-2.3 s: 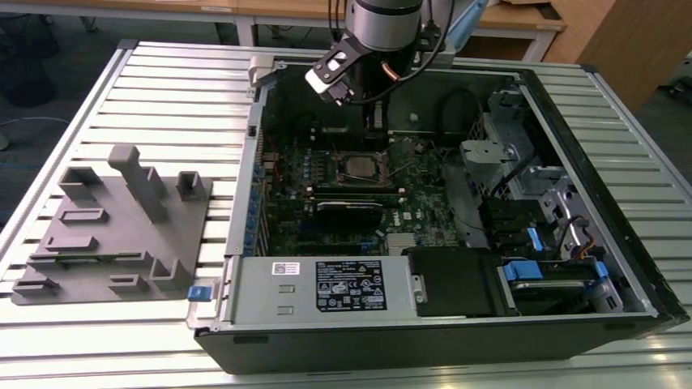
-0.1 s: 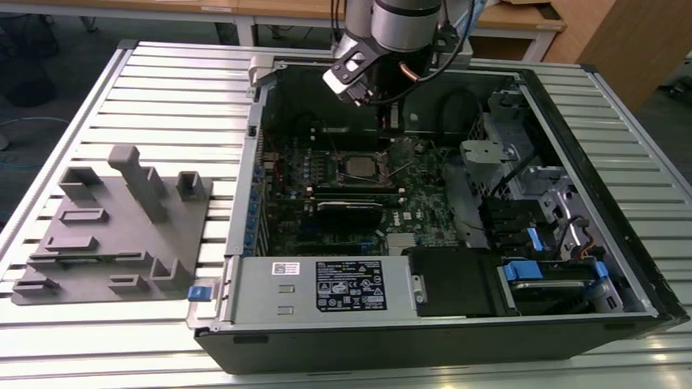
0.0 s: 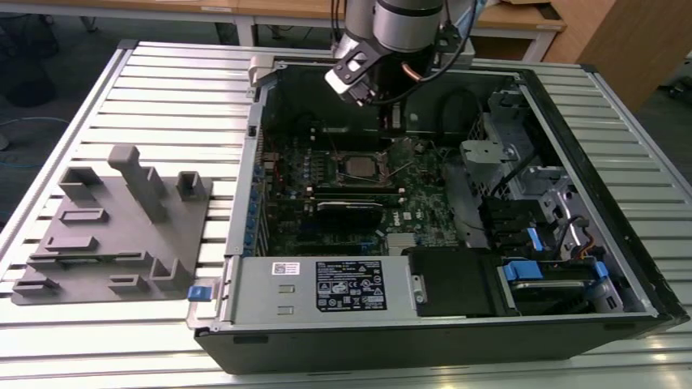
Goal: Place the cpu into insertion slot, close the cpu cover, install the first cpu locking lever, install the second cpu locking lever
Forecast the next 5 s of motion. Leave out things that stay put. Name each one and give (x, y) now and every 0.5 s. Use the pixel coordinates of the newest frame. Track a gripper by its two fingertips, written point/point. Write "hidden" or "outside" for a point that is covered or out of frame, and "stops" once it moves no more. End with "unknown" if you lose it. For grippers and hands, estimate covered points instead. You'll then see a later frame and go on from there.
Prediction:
gripper: (384, 154)/(384, 151) (391, 153)/(391, 151) (393, 153)/(393, 151) (393, 152)/(393, 149) (393, 151)/(393, 148) (394, 151)/(394, 148) (400, 151)/(399, 148) (407, 151)/(406, 148) (413, 151)/(413, 148) (421, 151)/(420, 148) (425, 152)/(424, 149)

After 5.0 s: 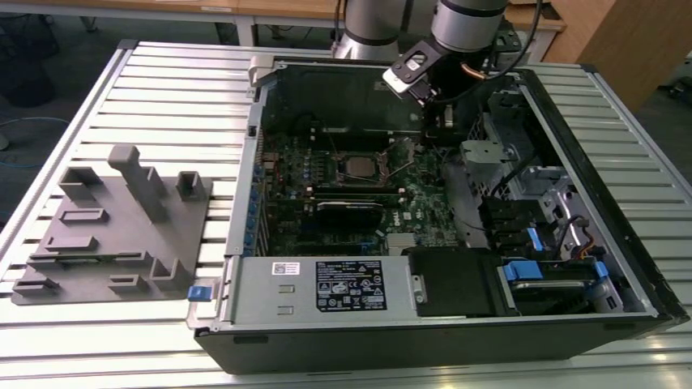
metal cpu cover: (398, 158) (398, 158) (398, 158) (398, 158) (398, 158) (394, 156) (387, 156) (376, 160) (365, 164) stops
gripper: (425, 152)/(424, 149) (424, 155)/(423, 152) (423, 159)/(422, 156) (422, 160)/(422, 157) (421, 160)/(420, 157) (415, 160)/(414, 157) (406, 160)/(406, 157) (397, 159)/(397, 156) (390, 159)/(390, 156) stops

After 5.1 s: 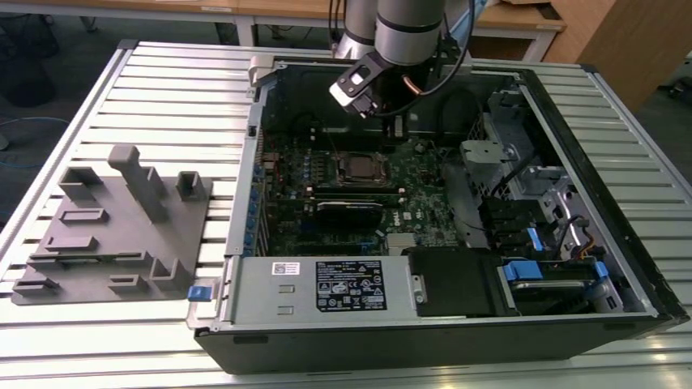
gripper: (387, 159)/(387, 157) (385, 160)/(385, 157) (384, 160)/(383, 157) (375, 162)/(375, 159) (371, 165)/(371, 162) (365, 165)/(365, 162) stops

